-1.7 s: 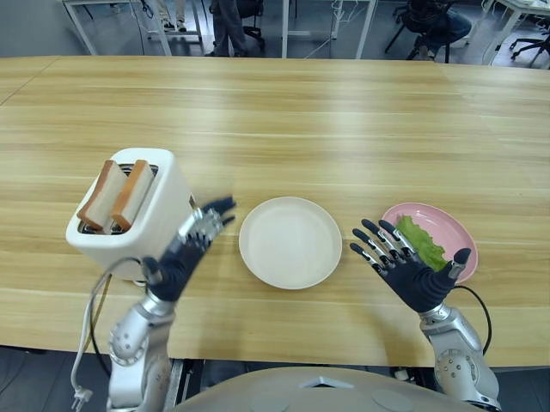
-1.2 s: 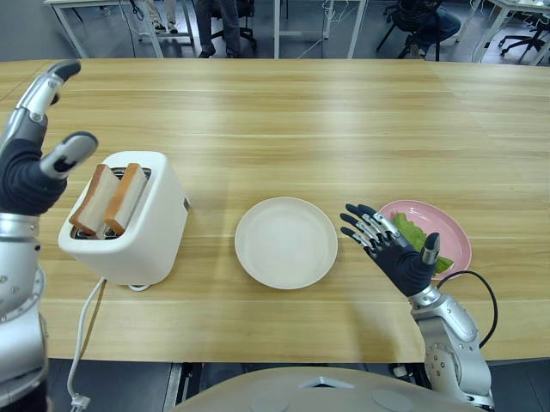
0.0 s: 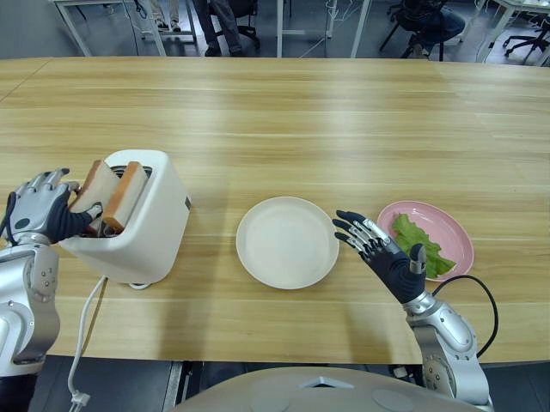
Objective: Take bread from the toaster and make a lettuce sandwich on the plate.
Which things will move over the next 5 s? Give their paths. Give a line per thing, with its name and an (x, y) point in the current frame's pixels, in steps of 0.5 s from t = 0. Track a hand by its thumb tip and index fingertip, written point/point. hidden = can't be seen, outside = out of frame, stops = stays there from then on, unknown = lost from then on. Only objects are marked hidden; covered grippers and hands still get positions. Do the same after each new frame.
bread slice: (97, 198) (93, 160) (123, 125) (195, 137) (256, 206) (295, 245) (299, 240) stops
green lettuce leaf: (421, 245) (421, 245) (423, 247) (428, 245) (433, 239) (429, 225) (389, 210) (319, 209) (309, 220) (299, 231) (292, 240)
pink plate: (428, 242) (428, 242) (430, 242) (436, 240) (444, 236) (449, 233) stops
left robot hand: (99, 207)/(77, 185) (86, 166)/(64, 146) (108, 130)/(86, 112) (178, 140)/(159, 121) (243, 202)/(231, 187) (290, 239)/(282, 215) (291, 231)/(279, 185) (261, 213)/(239, 153) (216, 208)/(195, 162) (170, 204)/(152, 172) (130, 192)/(113, 172)
right robot hand: (418, 245)/(339, 212) (391, 240)/(358, 200) (388, 244)/(391, 199) (414, 252)/(423, 210) (425, 244)/(426, 212) (429, 233)/(426, 209) (398, 222)/(395, 202) (329, 220)/(323, 201) (315, 237)/(308, 205) (301, 255)/(294, 209) (292, 267)/(285, 209)

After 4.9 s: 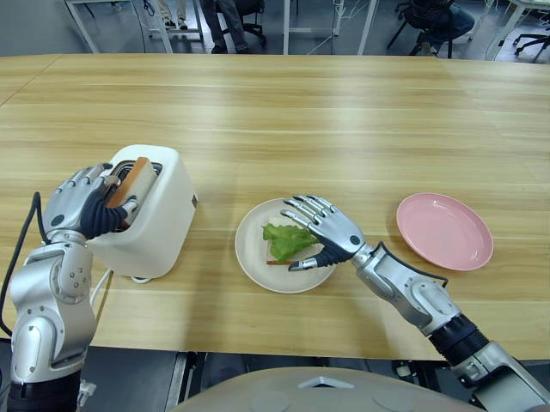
bread slice: (132, 193) (120, 166) (158, 125) (255, 163) (302, 221) (295, 229) (287, 225) (288, 225) (289, 229) (293, 233) (297, 236)
left robot hand: (134, 200)/(117, 179) (114, 160)/(96, 144) (147, 116)/(131, 98) (245, 147)/(237, 129) (295, 197)/(294, 185) (289, 207)/(286, 197) (285, 204)/(278, 190) (292, 189)/(283, 158) (277, 159)/(269, 90) (268, 236)/(266, 187) (258, 313)/(263, 284)
right robot hand: (290, 269)/(282, 212) (302, 259)/(297, 196) (324, 263)/(322, 188) (332, 301)/(320, 213) (319, 325)/(297, 243) (301, 308)/(282, 247) (288, 276)/(276, 237) (288, 248)/(277, 228) (292, 249)/(281, 237) (317, 285)/(305, 273) (342, 320)/(329, 308)

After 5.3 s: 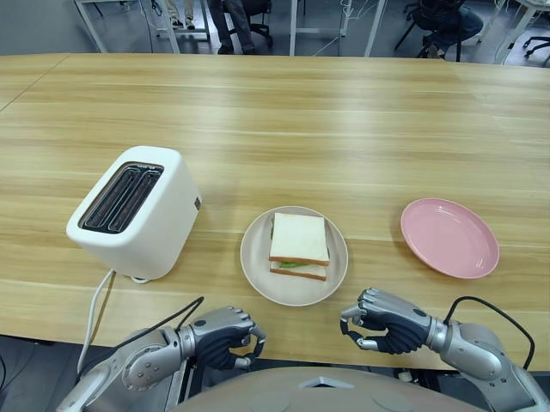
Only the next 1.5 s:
bread slice: (298, 255) (295, 235) (292, 216) (290, 204)
bread slice: (299, 239) (296, 220) (293, 202) (291, 191)
green lettuce leaf: (298, 249) (295, 230) (292, 211) (290, 200)
beige plate: (294, 256) (292, 236) (289, 216) (288, 204)
left robot hand: (252, 359)/(261, 342) (258, 319)/(267, 305) (265, 280)/(272, 267) (269, 256)/(275, 244)
right robot hand: (357, 342)/(344, 330) (336, 310)/(326, 299) (316, 278)/(307, 268) (303, 259)/(297, 250)

